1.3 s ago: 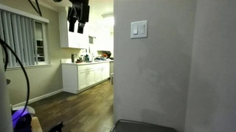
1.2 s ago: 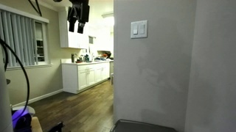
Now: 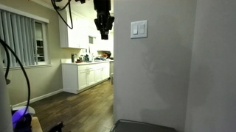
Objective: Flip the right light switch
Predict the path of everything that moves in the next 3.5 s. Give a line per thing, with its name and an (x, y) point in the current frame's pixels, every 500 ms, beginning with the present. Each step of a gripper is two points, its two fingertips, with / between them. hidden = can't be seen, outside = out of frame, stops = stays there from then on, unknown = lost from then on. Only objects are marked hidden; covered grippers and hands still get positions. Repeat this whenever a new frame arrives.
black robot gripper: (103, 39)/(107, 39) (123, 39)/(125, 38) (135, 35)/(137, 34) (138, 32)/(140, 31) (141, 29)/(142, 28) (141, 29)/(143, 28) (138, 29)/(140, 28) (135, 27)/(137, 27)

